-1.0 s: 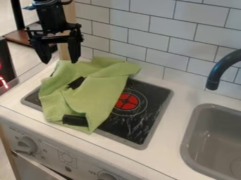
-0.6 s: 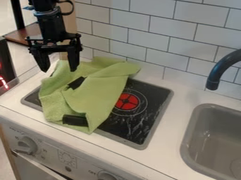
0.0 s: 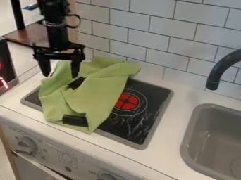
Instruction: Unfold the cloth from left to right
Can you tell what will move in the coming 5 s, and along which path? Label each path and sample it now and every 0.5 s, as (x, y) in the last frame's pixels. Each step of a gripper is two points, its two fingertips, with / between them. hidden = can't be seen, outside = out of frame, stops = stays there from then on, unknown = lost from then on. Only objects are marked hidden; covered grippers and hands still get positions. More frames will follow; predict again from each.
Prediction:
green cloth with black tabs: (86, 92) (86, 92) (86, 92) (86, 92) (85, 91) (85, 91) (85, 92) (86, 92) (92, 95) (99, 98) (101, 99)
black robot gripper: (47, 76)/(75, 78) (51, 82)/(78, 85) (53, 89)/(80, 92) (56, 89)/(80, 92) (62, 89)/(76, 91) (69, 89)/(75, 90) (79, 86)/(85, 87) (90, 84)/(95, 84) (117, 96)/(122, 97) (148, 111)/(154, 113) (153, 120)/(165, 121)

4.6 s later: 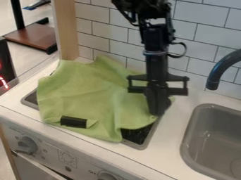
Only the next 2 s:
green cloth with black tabs: (101, 98) (101, 100) (101, 101) (103, 101) (105, 101)
black robot gripper: (154, 115)/(160, 116) (153, 121)/(167, 123) (151, 127)/(173, 130) (144, 116)/(177, 120) (132, 85)/(167, 86)

